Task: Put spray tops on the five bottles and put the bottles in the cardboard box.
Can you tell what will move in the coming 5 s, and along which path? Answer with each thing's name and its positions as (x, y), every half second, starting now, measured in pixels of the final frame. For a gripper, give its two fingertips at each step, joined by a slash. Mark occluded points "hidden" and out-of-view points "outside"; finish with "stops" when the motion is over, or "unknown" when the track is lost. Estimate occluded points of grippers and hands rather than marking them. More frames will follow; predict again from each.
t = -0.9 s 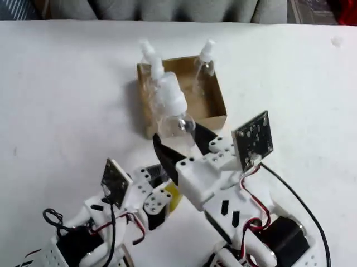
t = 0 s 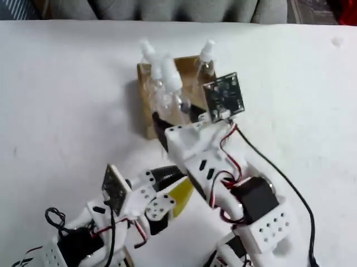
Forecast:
clear spray bottle with white top: (175, 96) (181, 111) (189, 122) (210, 104) (212, 91) (210, 91) (208, 93) stops
left gripper: (186, 169)/(194, 180) (185, 166)/(193, 178) (183, 162)/(190, 173) (147, 155)/(151, 159) (118, 156)/(123, 157) (113, 156)/(117, 156) stops
right gripper: (155, 113)/(185, 105) (161, 126)/(192, 117) (167, 128)/(199, 119) (192, 102)/(224, 99) (196, 87)/(224, 87) (195, 88)/(220, 88) (194, 93)/(218, 91) (194, 93)/(217, 92) (194, 93)/(217, 92) (195, 93)/(219, 92) (194, 93)/(224, 91)

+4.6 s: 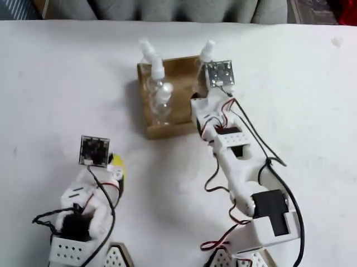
left gripper: (112, 154)/(117, 154) (112, 154)/(117, 154) (112, 154)/(117, 154) (111, 154)/(116, 154) (110, 154)/(115, 154) (109, 155)/(113, 155) (109, 161)/(114, 162) (109, 169)/(114, 170) (105, 175)/(110, 176) (104, 178)/(109, 179) (104, 178)/(109, 179)
right gripper: (196, 93)/(220, 92) (194, 93)/(226, 91) (191, 93)/(231, 90) (192, 98)/(237, 95) (201, 126)/(245, 123) (210, 151)/(249, 149) (217, 165)/(237, 164) (221, 177)/(230, 177) (221, 182)/(230, 182) stops

